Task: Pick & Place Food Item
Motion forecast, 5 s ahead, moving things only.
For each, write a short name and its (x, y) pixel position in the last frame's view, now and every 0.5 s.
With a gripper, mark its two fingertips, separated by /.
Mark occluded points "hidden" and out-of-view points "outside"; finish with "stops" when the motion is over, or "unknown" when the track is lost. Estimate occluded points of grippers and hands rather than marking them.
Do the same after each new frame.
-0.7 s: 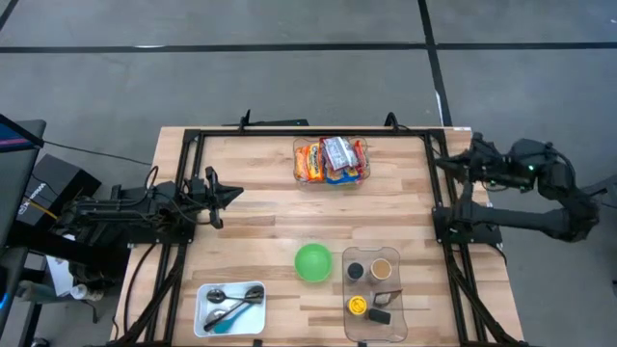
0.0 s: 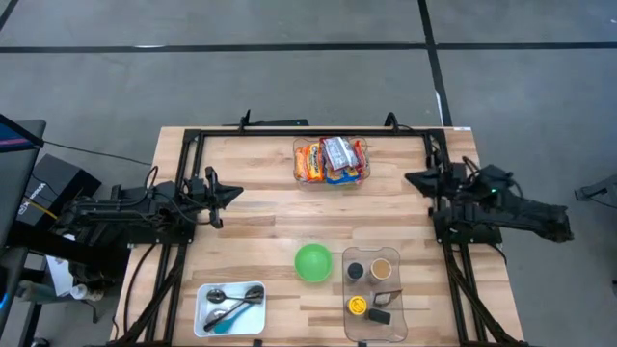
robot's right gripper: (405, 175)/(405, 175) (391, 183)/(391, 183) (384, 192)/(384, 192) (383, 196)/(383, 196) stops

